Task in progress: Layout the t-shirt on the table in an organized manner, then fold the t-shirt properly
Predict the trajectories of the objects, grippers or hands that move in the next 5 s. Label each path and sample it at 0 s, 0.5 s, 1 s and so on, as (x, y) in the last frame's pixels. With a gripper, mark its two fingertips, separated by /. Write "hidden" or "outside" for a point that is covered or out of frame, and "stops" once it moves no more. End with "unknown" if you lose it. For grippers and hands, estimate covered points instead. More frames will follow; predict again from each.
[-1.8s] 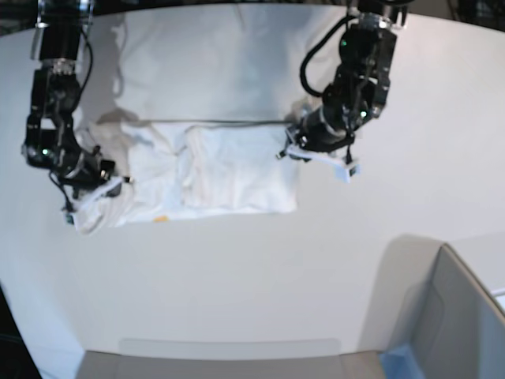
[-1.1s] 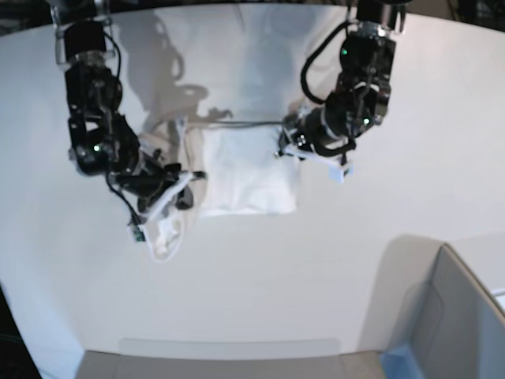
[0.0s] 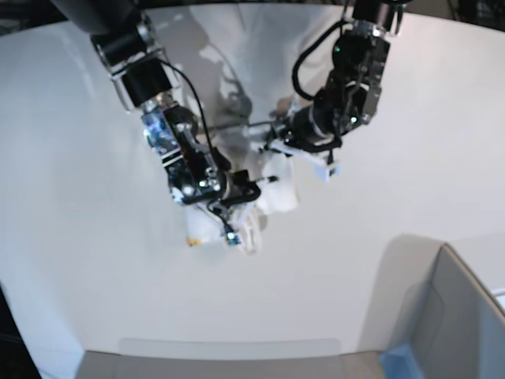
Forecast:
white t-shirt: (233, 180) (233, 181) (239, 178) (242, 176) (238, 176) (237, 176) (237, 177) (238, 176) (239, 175) (239, 175) (259, 184)
robot's left gripper: (268, 136)/(260, 140) (287, 137)/(280, 142) (335, 131)/(330, 138) (335, 136)/(330, 142) (262, 158)/(258, 159) (268, 130)/(264, 131) (261, 157)/(257, 158) (262, 156)/(258, 157) (224, 128)/(220, 128) (220, 108)/(216, 108) (291, 150)/(288, 152)
robot's right gripper: (243, 202)/(241, 203) (258, 197)/(244, 200) (313, 176)/(299, 184) (251, 226)/(237, 229) (185, 198)/(185, 198) (173, 180)/(173, 180) (201, 213)/(200, 213) (230, 210)/(230, 210) (198, 243)/(198, 243) (181, 221)/(181, 221) (199, 163)/(199, 163)

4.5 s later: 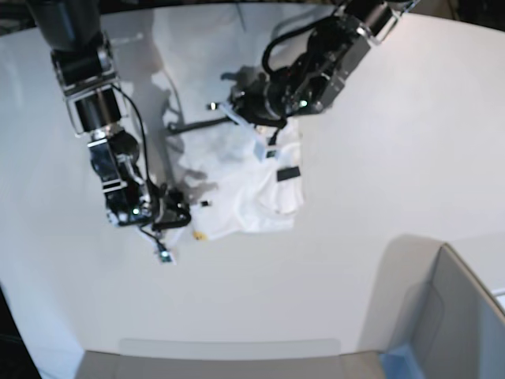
white t-shirt: (239, 175) (259, 184) (257, 187) (259, 188) (271, 187) (289, 184) (307, 181) (322, 184) (381, 196) (397, 195) (397, 195)
robot's left gripper: (220, 108)/(216, 108) (291, 150)/(288, 152) (295, 183)/(291, 185) (222, 137)/(218, 138) (259, 143)/(255, 144) (333, 155)/(330, 158) (307, 171)/(304, 173) (244, 167)/(240, 168) (327, 185)/(324, 187) (338, 212)/(335, 213) (418, 165)/(418, 165)
robot's right gripper: (181, 221)/(181, 221) (199, 163)/(199, 163) (228, 157)/(228, 157) (166, 216)/(165, 216) (190, 194)/(190, 194) (260, 146)/(260, 146) (194, 193)/(194, 193) (121, 165)/(121, 165) (123, 153)/(123, 153) (124, 163)/(124, 163) (134, 143)/(134, 143)

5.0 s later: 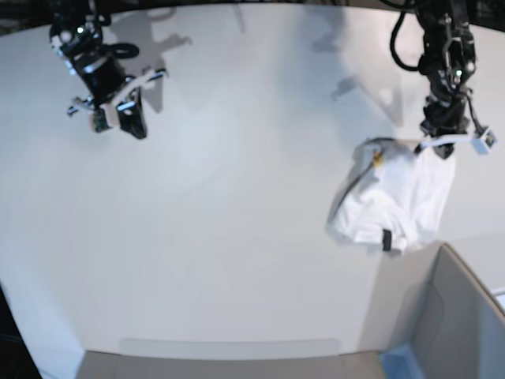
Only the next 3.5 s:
robot's left gripper: (418, 165)/(418, 165) (462, 121)/(461, 121) (428, 45)/(428, 45) outside outside outside outside outside
robot's right gripper: (134, 143)/(134, 143) (140, 82)/(140, 82) (113, 28)/(113, 28) outside outside outside outside outside

